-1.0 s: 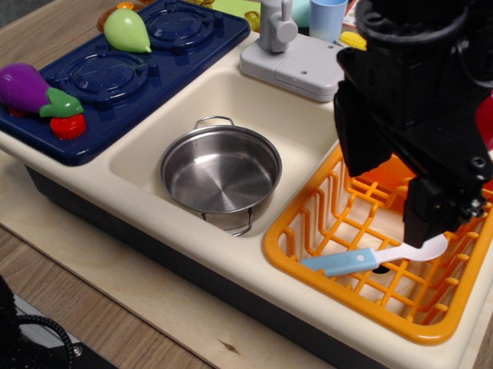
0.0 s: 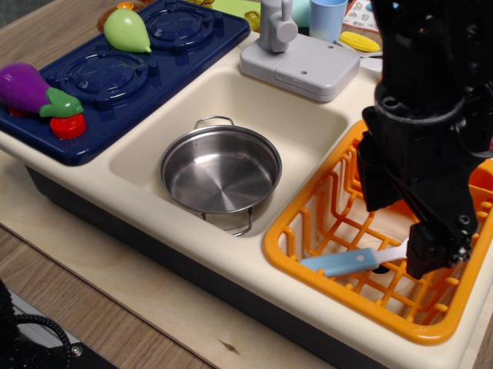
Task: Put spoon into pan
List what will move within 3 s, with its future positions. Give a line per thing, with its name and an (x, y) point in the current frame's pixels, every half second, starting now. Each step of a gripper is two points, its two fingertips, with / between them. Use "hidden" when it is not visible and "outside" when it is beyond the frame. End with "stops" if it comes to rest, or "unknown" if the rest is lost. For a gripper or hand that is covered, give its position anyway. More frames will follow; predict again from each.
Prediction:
white spoon with blue handle: (373, 256) (373, 256) (373, 256) (371, 242) (387, 198) (324, 140) (253, 124)
black robot gripper: (376, 207)/(419, 274) (363, 229)/(396, 297) (356, 235)/(378, 274) (363, 237)/(376, 259) (379, 192)/(394, 214) (318, 135)/(329, 155) (248, 121)/(255, 139)

